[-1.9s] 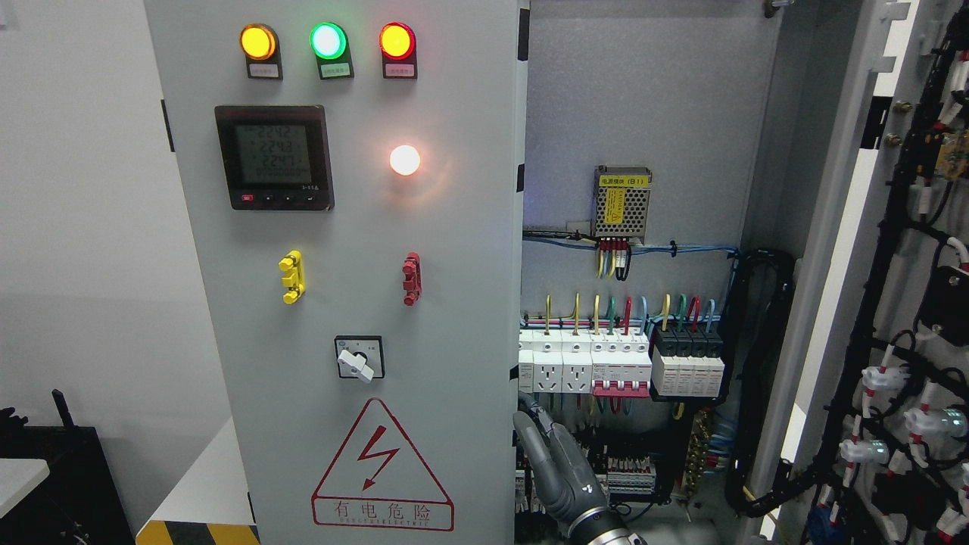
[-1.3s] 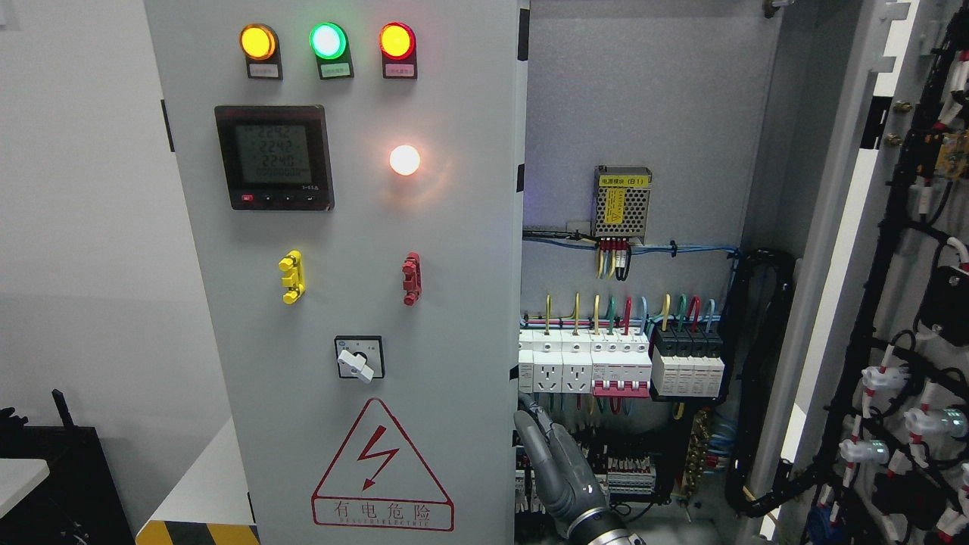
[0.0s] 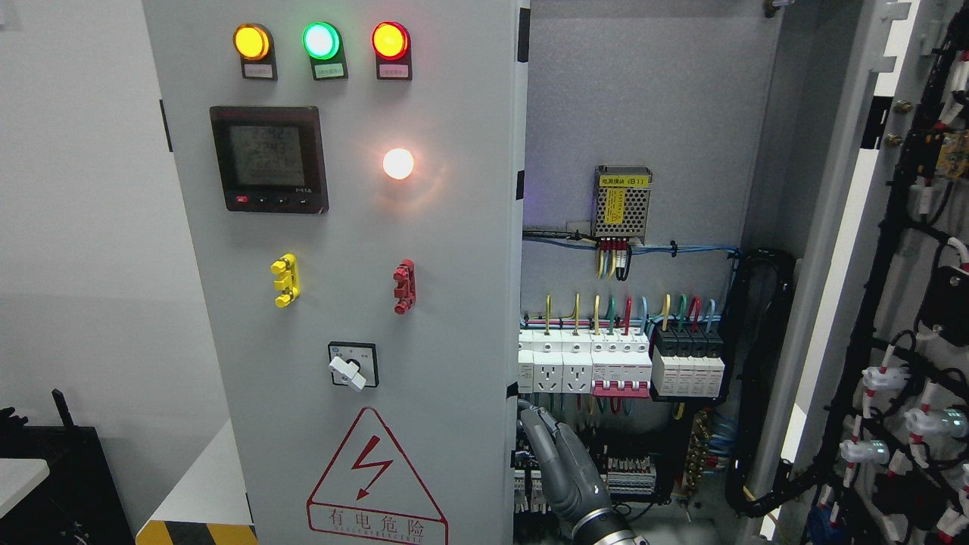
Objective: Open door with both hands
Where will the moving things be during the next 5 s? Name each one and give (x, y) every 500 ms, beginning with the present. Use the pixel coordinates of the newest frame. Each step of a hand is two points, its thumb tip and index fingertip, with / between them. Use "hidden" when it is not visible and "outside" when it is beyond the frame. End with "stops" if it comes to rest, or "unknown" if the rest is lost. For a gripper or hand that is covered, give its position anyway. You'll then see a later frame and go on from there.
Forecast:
grey cabinet door with indicator lights: (356, 269) (356, 269) (355, 269) (351, 271) (351, 271) (348, 273) (344, 274) (342, 274) (338, 274) stops
right hand: (509, 428)/(512, 400) (509, 437)/(510, 408) (507, 448)/(508, 417) (504, 457)/(503, 428) (502, 459)/(498, 431) (496, 463)/(491, 434) (490, 469)/(483, 440) (488, 471)/(480, 442) (483, 469)/(474, 439) (477, 477)/(466, 446) (474, 481)/(463, 451)

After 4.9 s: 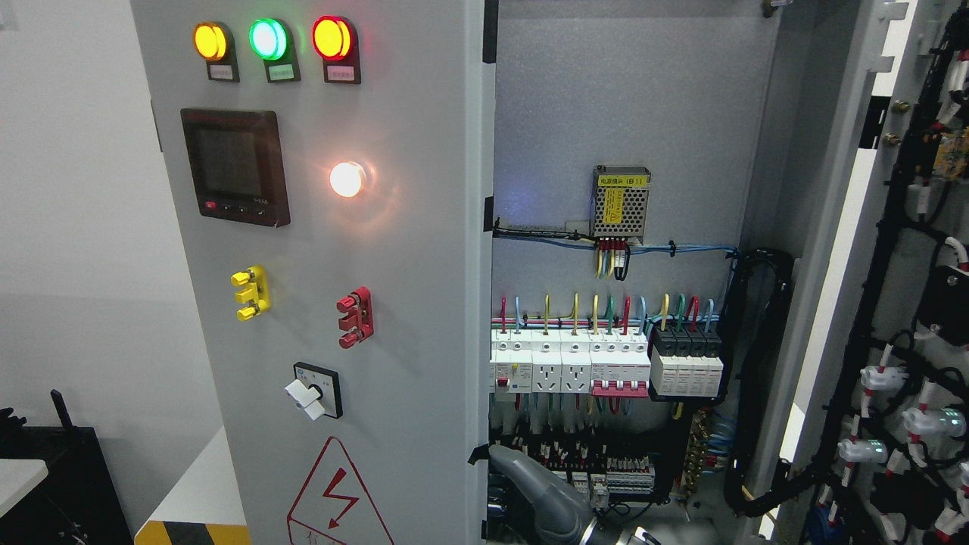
grey cabinet door with indicator lights: (335, 276) (330, 276) (327, 277) (323, 277) (319, 277) (312, 279) (303, 279) (296, 279) (289, 280) (273, 280) (252, 282)
right hand: (475, 480)/(465, 450) (466, 484)/(456, 456) (459, 487)/(447, 459) (451, 492)/(437, 463) (442, 497)/(427, 469) (428, 499)/(412, 471) (411, 501)/(393, 473) (394, 502)/(376, 473) (380, 500)/(360, 470) (353, 504)/(330, 474) (318, 515)/(293, 484)

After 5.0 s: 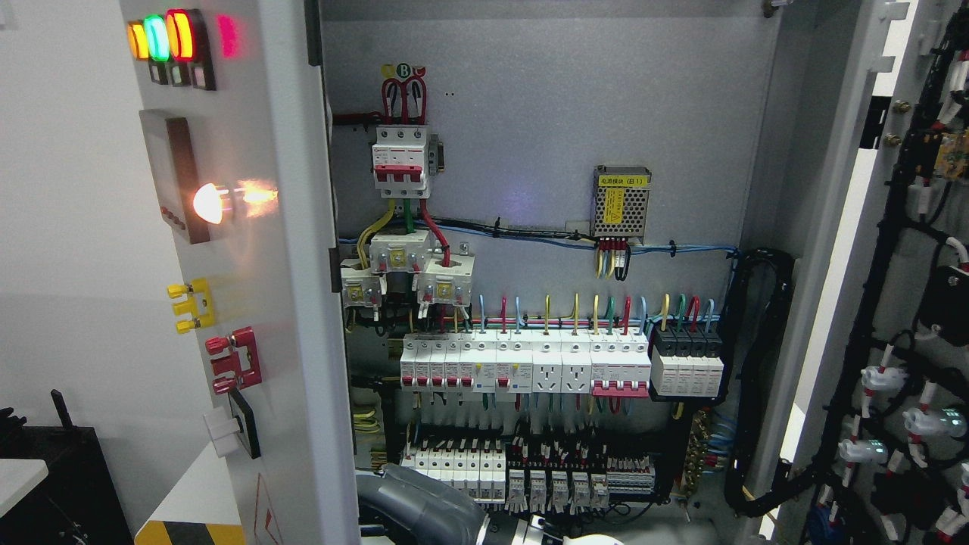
grey cabinet door with indicator lights: (251, 282) (232, 282) (214, 282) (203, 282) (191, 282) (183, 282) (180, 282) (161, 282) (137, 282) (118, 283) (107, 286)
right hand: (318, 515)/(292, 484) (295, 527)/(267, 497) (274, 538)/(244, 510) (260, 542)/(228, 523) (245, 543)/(212, 536) (232, 543)/(197, 540) (224, 543)/(189, 534) (199, 543)/(166, 542) (178, 543)/(146, 543) (161, 543)/(128, 543) (145, 543)/(111, 543)

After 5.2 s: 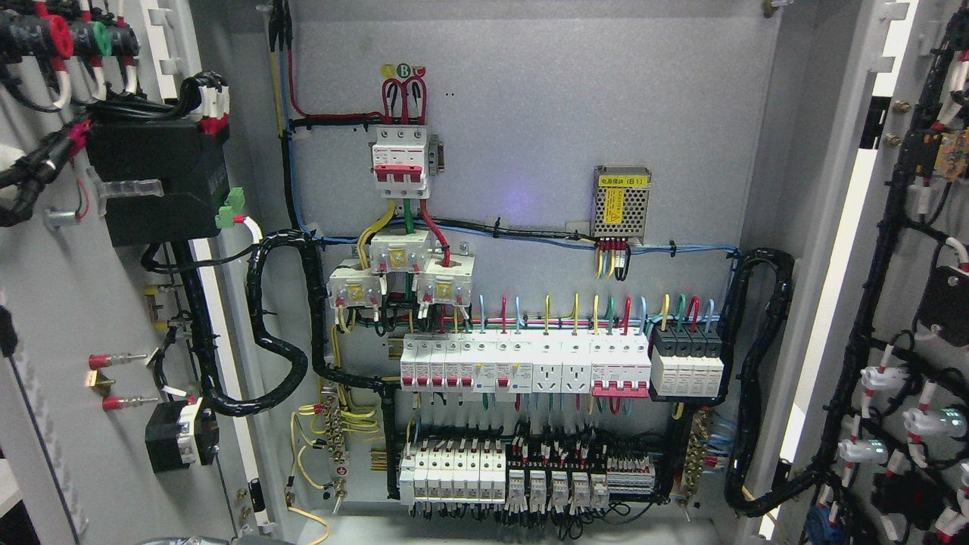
right hand: (138, 543)/(104, 543) outside outside outside (121, 543)/(91, 543) (156, 536)/(139, 524) (192, 513)/(201, 498) (303, 500)/(287, 483) (355, 524)/(339, 508) outside outside

